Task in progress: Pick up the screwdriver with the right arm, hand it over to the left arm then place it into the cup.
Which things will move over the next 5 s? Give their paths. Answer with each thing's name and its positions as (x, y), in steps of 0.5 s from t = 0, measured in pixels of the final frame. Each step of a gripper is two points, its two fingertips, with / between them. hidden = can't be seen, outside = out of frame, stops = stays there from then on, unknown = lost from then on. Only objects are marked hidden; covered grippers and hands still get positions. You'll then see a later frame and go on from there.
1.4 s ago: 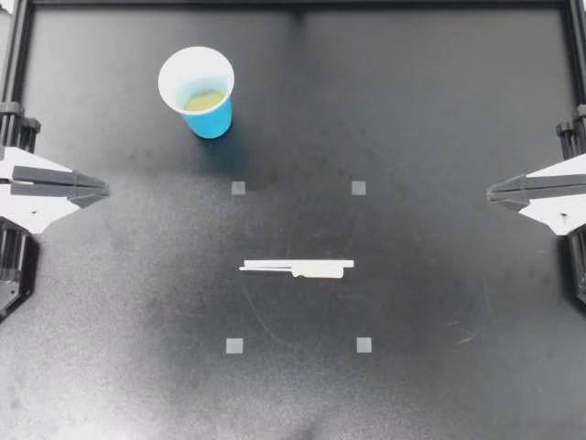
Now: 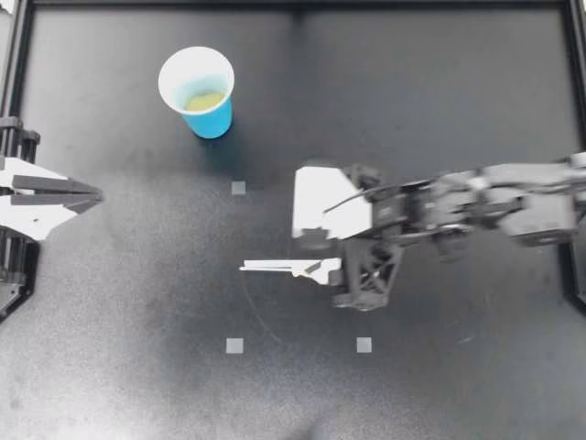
yellow-handled screwdriver: (297, 269) (297, 269) (297, 269) (296, 268) (293, 263) (288, 241) (274, 228) (264, 223) (262, 221) (258, 218) (215, 130)
robot's left gripper: (89, 193)/(89, 202) (90, 194)/(89, 202) (89, 193)/(89, 202) (90, 193)/(89, 202) (115, 186)/(112, 228) (164, 173)/(162, 238) (231, 174)/(228, 236) (247, 181)/(243, 238) (245, 205)/(245, 212) (245, 205)/(244, 211) (204, 122)/(206, 128)
robot's right gripper: (310, 279)/(312, 228) (298, 287)/(300, 240) (303, 289)/(304, 249) (305, 275)/(305, 263) (301, 269)/(302, 261) (303, 248)/(303, 239) (289, 235)/(289, 225) (278, 233)/(278, 223) (276, 230)/(277, 220) (275, 252)/(278, 193) (319, 244)/(318, 184)

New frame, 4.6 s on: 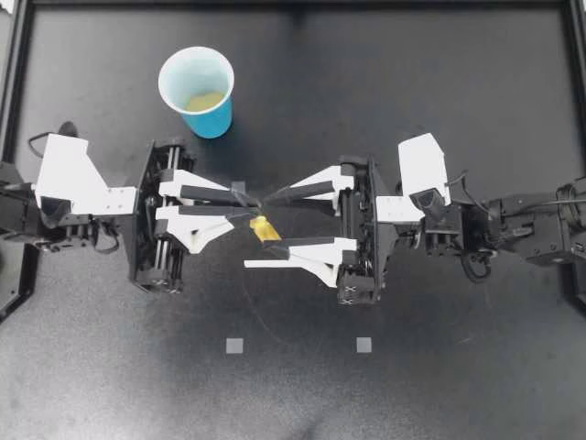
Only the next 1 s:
yellow-handled screwdriver: (256, 218) (207, 113) (188, 67)
robot's left gripper: (244, 205)/(243, 212) (194, 100)/(196, 106) (174, 55)/(178, 59)
robot's right gripper: (276, 252)/(278, 194) (328, 243)/(327, 182) (341, 240)/(338, 178)

